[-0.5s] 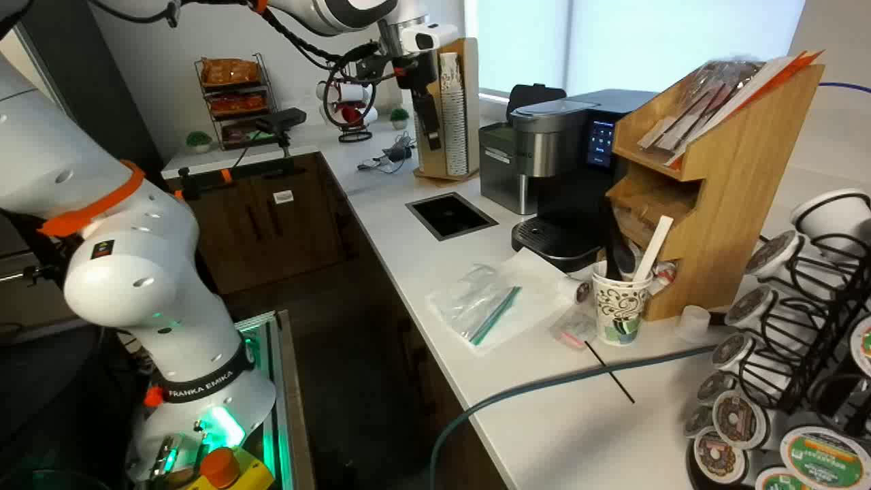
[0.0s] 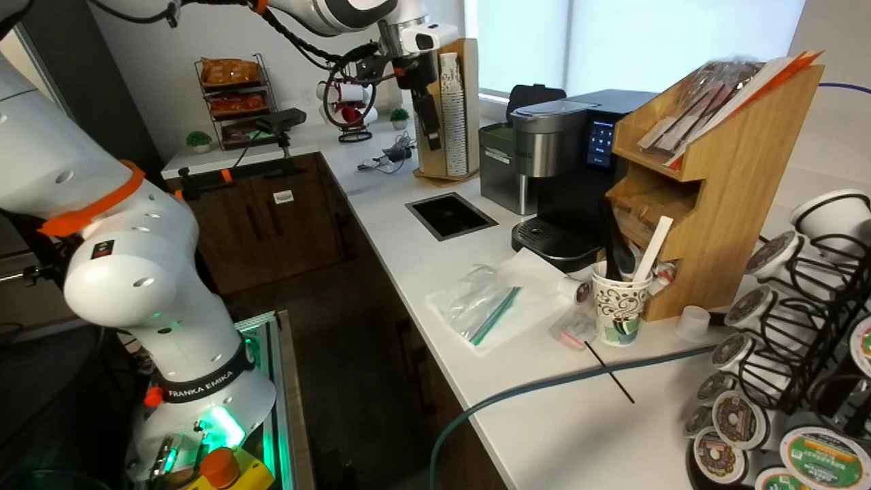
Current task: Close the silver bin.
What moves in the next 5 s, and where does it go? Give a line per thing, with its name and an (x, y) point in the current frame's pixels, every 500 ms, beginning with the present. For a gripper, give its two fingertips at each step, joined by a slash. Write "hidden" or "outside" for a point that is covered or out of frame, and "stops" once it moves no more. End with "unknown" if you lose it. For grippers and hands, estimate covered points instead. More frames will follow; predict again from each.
black robot gripper: (435, 150)/(430, 137) (441, 131)/(429, 120) (446, 111)/(427, 102) (449, 86)/(426, 78) (467, 58)/(440, 63) (478, 45)/(451, 54) (517, 46)/(490, 53) (546, 47)/(519, 53) (556, 44)/(528, 49) (561, 43)/(534, 47) (550, 49)/(526, 50)

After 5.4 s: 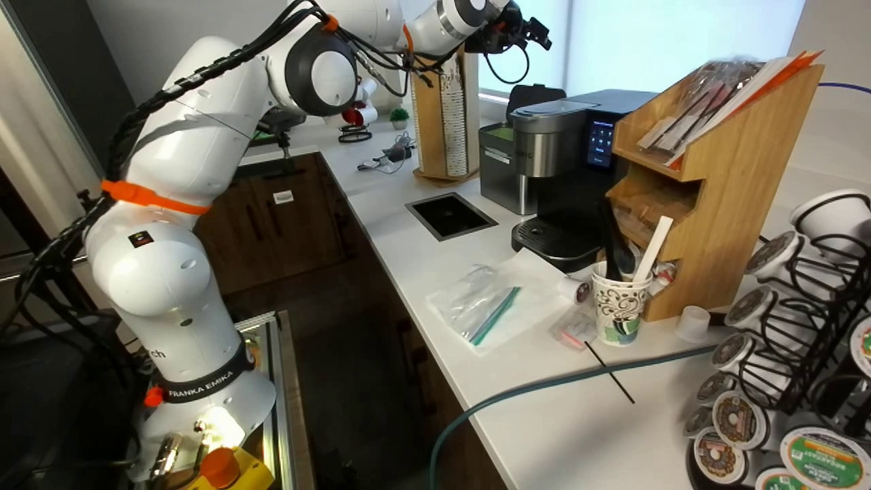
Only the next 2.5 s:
black hinged bin lid: (535, 105) (535, 105) (535, 105) (533, 107) (521, 118) (510, 128)
black robot gripper: (548, 49)/(524, 49) (552, 62)/(527, 62) (555, 74)/(531, 74) (555, 87)/(531, 86) (539, 97)/(517, 94) (524, 108)/(505, 102)

